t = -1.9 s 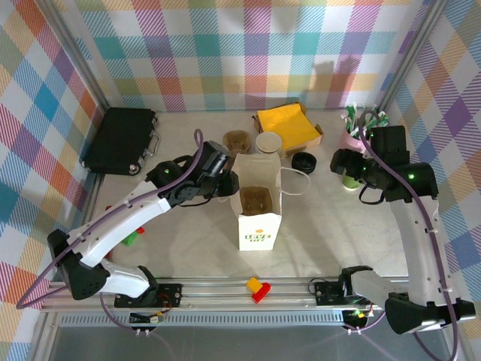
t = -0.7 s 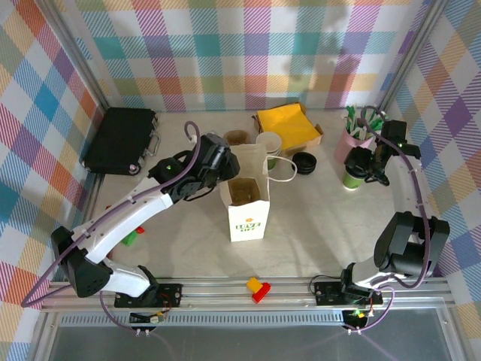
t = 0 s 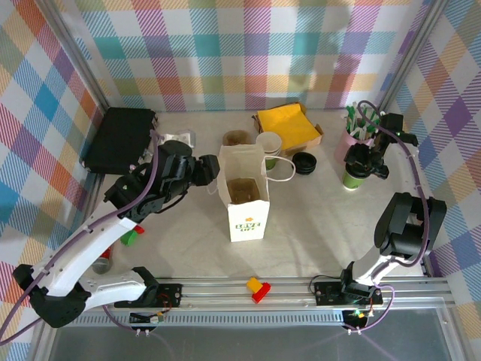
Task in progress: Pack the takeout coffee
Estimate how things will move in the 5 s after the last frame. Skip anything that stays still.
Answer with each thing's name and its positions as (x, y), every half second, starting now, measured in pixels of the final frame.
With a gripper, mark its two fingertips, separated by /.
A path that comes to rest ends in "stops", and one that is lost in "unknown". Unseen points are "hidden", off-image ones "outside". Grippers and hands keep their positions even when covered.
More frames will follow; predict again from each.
green coffee cup with black lid: (355, 175) (355, 175) (353, 174) (355, 174) (356, 174) (357, 175) (355, 176) (346, 179) (319, 193) (308, 201) (306, 204)
robot's left gripper: (197, 162)/(213, 160) (204, 162)/(220, 162) (204, 163)/(220, 162) (205, 163)/(221, 163) (206, 166)/(222, 166) (206, 167)/(222, 167) (208, 168)/(224, 168) (208, 168)/(224, 168) (205, 169)/(221, 169) (202, 170)/(218, 169) (201, 171)/(217, 170)
robot's right gripper: (351, 162)/(373, 172) (354, 161)/(374, 169) (352, 162)/(372, 171) (352, 159)/(374, 168) (352, 162)/(372, 171) (351, 163)/(371, 170) (350, 165)/(370, 171) (344, 167)/(362, 172) (310, 182)/(329, 183) (301, 194)/(321, 193) (297, 196)/(320, 197)

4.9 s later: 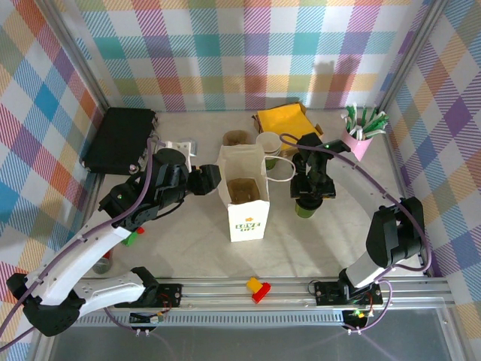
white paper takeout bag: (245, 193) (245, 193) (245, 193) (245, 193) (245, 193) (245, 193) (245, 193) (249, 193) (256, 193) stops
green coffee cup with black lid: (307, 204) (305, 203) (304, 204) (304, 204) (308, 193) (311, 181) (314, 170) (308, 144) (269, 154) (259, 172) (257, 180)
robot's left gripper: (201, 170)/(217, 170) (201, 172)/(216, 171) (200, 173)/(216, 172) (200, 173)/(215, 172) (200, 173)/(216, 172) (206, 176)/(220, 175) (218, 191)/(225, 192) (226, 197)/(231, 197) (234, 198)/(238, 198) (229, 192)/(241, 193) (220, 192)/(231, 194)
robot's right gripper: (298, 196)/(321, 197) (295, 192)/(318, 194) (296, 195)/(319, 196) (296, 196)/(317, 197) (298, 198)/(318, 198) (300, 196)/(319, 195) (308, 165)/(330, 164) (305, 138)/(327, 139) (267, 149)/(289, 147) (254, 167)/(276, 165) (248, 180)/(269, 178)

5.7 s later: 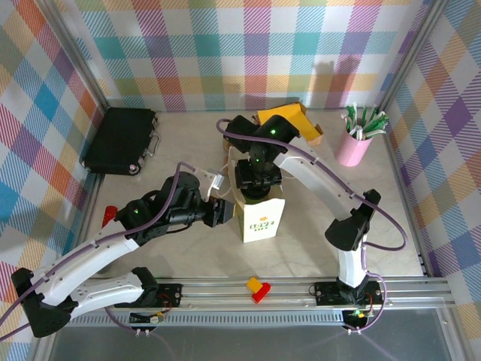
green coffee cup with black lid: (256, 190) (256, 194) (257, 197) (257, 200) (257, 200) (257, 198) (256, 198) (256, 199) stops
robot's left gripper: (225, 203)/(234, 207) (228, 204)/(236, 208) (228, 209)/(235, 213) (228, 210)/(235, 214) stops
robot's right gripper: (245, 185)/(266, 183) (247, 189)/(267, 186) (248, 192)/(268, 189) (251, 196)/(270, 193) (250, 197)/(270, 194) (248, 194)/(268, 191) (247, 192)/(267, 189) (249, 195)/(268, 191) stops

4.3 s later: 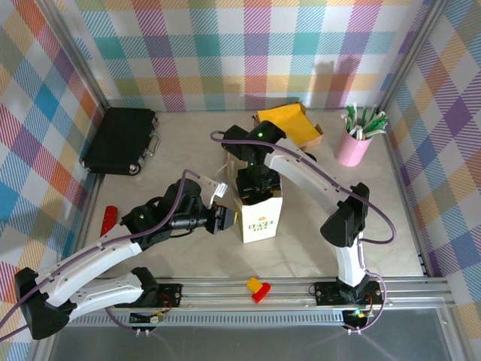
green coffee cup with black lid: (256, 199) (256, 201) (256, 202) (256, 204) (256, 205) (255, 207) (255, 208) stops
robot's right gripper: (249, 195)/(268, 191) (249, 196)/(269, 192) (248, 197)/(268, 192) (250, 202)/(269, 198) (248, 201)/(268, 197) (248, 204)/(267, 200) (248, 207)/(267, 203) (248, 208)/(266, 204) stops

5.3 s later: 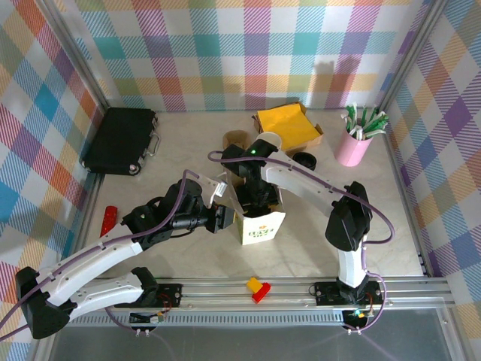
green coffee cup with black lid: (256, 211) (255, 211) (254, 210) (253, 210) (253, 209) (256, 205) (257, 206) (259, 202) (259, 197) (261, 199) (260, 203)
robot's left gripper: (230, 210)/(235, 213) (229, 211)/(235, 213) (229, 210)/(234, 213) (228, 209)/(234, 212) (227, 208)/(233, 210) (227, 208)/(233, 210) (225, 208)/(233, 212) (227, 195)/(235, 198) (233, 202)/(240, 205) stops
robot's right gripper: (247, 211)/(266, 207) (247, 211)/(266, 207) (246, 207)/(265, 203) (247, 206)/(265, 202) (245, 205)/(264, 200) (247, 200)/(266, 195) (249, 202)/(268, 197) (252, 198)/(271, 194) (250, 187)/(270, 183) (252, 193)/(272, 189) (253, 201)/(272, 196)

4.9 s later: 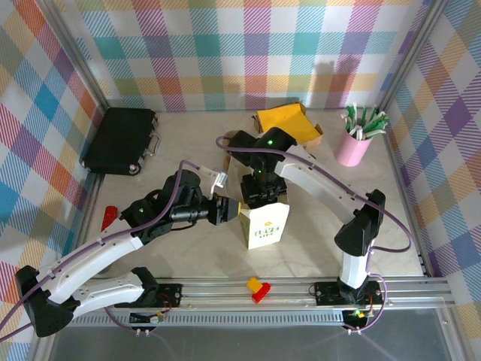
green coffee cup with black lid: (261, 203) (259, 205) (259, 205) (259, 208) (259, 210) (259, 211) (259, 211) (259, 212) (259, 214) stops
robot's left gripper: (233, 202)/(240, 205) (232, 200)/(242, 204) (227, 194)/(237, 198) stops
robot's right gripper: (253, 199)/(272, 195) (251, 202)/(271, 197) (251, 203)/(270, 198) (251, 205)/(269, 200) (250, 206)/(269, 201) (251, 207)/(269, 202) (251, 207)/(269, 202) (252, 209)/(270, 203) (252, 211)/(269, 205) (251, 213)/(269, 208) (251, 215)/(269, 210)

